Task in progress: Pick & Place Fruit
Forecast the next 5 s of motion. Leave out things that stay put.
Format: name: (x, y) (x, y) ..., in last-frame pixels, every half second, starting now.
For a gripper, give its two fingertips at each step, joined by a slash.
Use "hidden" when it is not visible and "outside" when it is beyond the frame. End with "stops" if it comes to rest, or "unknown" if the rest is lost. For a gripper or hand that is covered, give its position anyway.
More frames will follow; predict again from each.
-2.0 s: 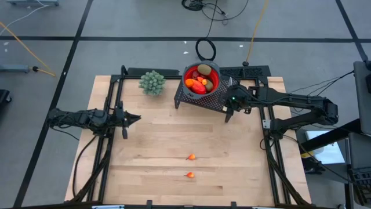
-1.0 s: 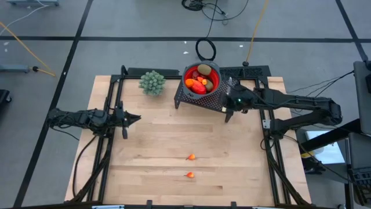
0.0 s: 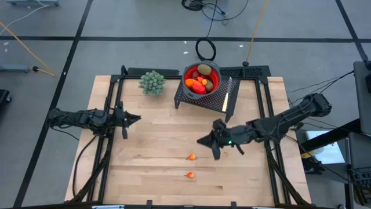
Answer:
small orange-red pear: (191, 157) (191, 157) (191, 157) (191, 157) (191, 157) (191, 157) (191, 157) (193, 145) (195, 129) (197, 114) (203, 94)
robot's right gripper: (197, 140)/(197, 140) (190, 147)/(190, 147) (189, 155)/(189, 155) (189, 163)/(189, 158) (190, 164)/(189, 156) (191, 161)/(190, 152) (191, 162)/(190, 153) (191, 159)/(190, 154) (187, 152)/(187, 147) (192, 120)/(194, 115) (199, 96)/(201, 91)

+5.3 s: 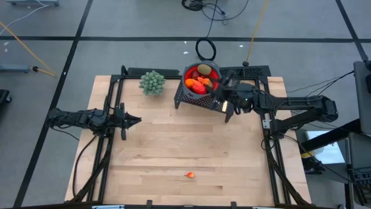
small orange-red pear: (207, 82) (207, 78) (206, 74) (211, 79) (219, 84) (215, 86) (204, 85) (205, 82) (209, 78) (203, 78) (206, 82)
robot's right gripper: (204, 83)/(207, 78) (206, 79)/(209, 74) (204, 75)/(207, 72) (204, 82)/(202, 80) (224, 87)/(219, 83) (221, 88)/(217, 83) (201, 89)/(201, 84) (204, 84)/(205, 80) (206, 80)/(209, 76) (202, 79)/(204, 76) (206, 84)/(208, 80)

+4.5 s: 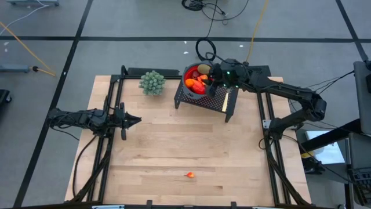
small orange-red pear: (203, 78) (206, 82) (208, 86) hidden (208, 89) stops
robot's left gripper: (142, 119)/(142, 120) (142, 119)/(142, 120) (142, 119)/(142, 120) (142, 119)/(142, 120) (142, 119)/(142, 120) (142, 120)/(142, 121) (142, 120)/(142, 121) (142, 122)/(142, 123) (141, 128)/(141, 129) stops
robot's right gripper: (202, 79)/(204, 76) (206, 84)/(208, 80) (205, 88)/(207, 83) (203, 88)/(204, 84) (197, 110)/(197, 109) (196, 139)/(196, 139) (187, 163)/(187, 163) (182, 174)/(182, 174) (186, 178)/(186, 174) (189, 180)/(188, 170) (190, 179)/(189, 169)

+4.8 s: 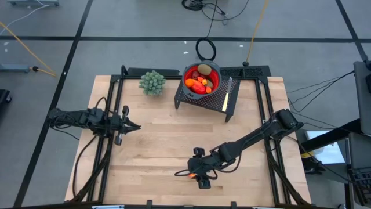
small orange-red pear: (190, 175) (190, 175) (190, 175) hidden hidden (185, 168) (175, 150) (170, 129) (167, 109) (168, 99) (169, 99)
robot's right gripper: (192, 179)/(190, 169) (189, 179)/(188, 169) (190, 179)/(189, 169) (189, 181)/(189, 172) (191, 178)/(190, 174) (186, 172)/(185, 167) (174, 154)/(173, 148) (167, 135)/(166, 130) (166, 108)/(165, 107) (171, 95)/(169, 96) (170, 99)/(169, 98)

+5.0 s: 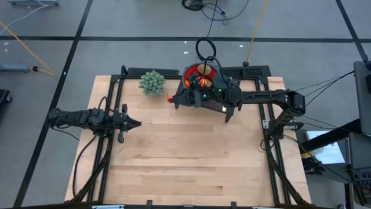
small orange-red pear: (169, 99) (189, 90) (204, 82) (209, 76) hidden hidden hidden hidden (210, 77) stops
robot's right gripper: (170, 99)/(169, 98) (182, 101)/(183, 98) (204, 82)/(207, 78) (206, 79)/(209, 75) (205, 83)/(208, 78) (203, 82)/(206, 76) (197, 92)/(197, 92) (195, 110)/(195, 110) (201, 114)/(201, 114) (220, 118)/(220, 118) (230, 119)/(230, 119)

